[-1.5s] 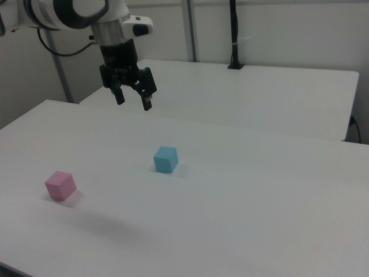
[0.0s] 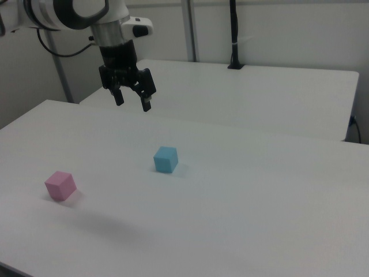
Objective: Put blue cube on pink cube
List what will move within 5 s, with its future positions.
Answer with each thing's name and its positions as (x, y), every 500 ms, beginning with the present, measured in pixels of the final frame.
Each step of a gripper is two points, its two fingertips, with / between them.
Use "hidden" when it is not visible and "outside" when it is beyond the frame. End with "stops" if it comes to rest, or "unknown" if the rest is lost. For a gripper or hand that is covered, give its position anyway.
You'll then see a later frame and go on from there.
blue cube: (166, 159) (166, 159) (166, 159) (166, 159) (166, 159) (166, 159) (166, 159) (166, 159) (166, 159) (167, 157) (170, 147)
gripper: (147, 110)/(122, 105) (148, 110)/(123, 105) (148, 110)/(123, 105) (151, 110)/(126, 105) (153, 115)/(130, 106) (162, 126)/(140, 116) (166, 139)/(144, 133) (170, 150)/(148, 146) (175, 153)/(154, 151) (178, 157)/(157, 155) (176, 158)/(163, 157)

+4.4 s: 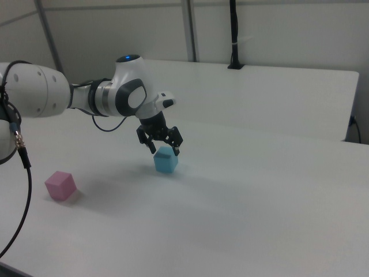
blue cube: (166, 159) (169, 150) (172, 140) (158, 125) (142, 109) (110, 116) (76, 124) (62, 141) (56, 162) (54, 169) (55, 170)
gripper: (177, 155)/(156, 153) (176, 160)/(163, 159) (179, 141)/(166, 140) (167, 121)/(154, 119) (149, 108)/(134, 104) (122, 106)/(108, 102) (82, 118)/(67, 115) (58, 148)/(45, 145) (57, 166)/(45, 163) (59, 168)/(47, 166) (65, 165)/(45, 162)

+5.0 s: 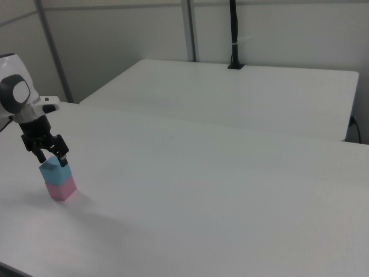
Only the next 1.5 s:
gripper: (65, 165)/(45, 162) (80, 146)/(62, 141) (127, 112)/(107, 107) (143, 110)/(120, 105)

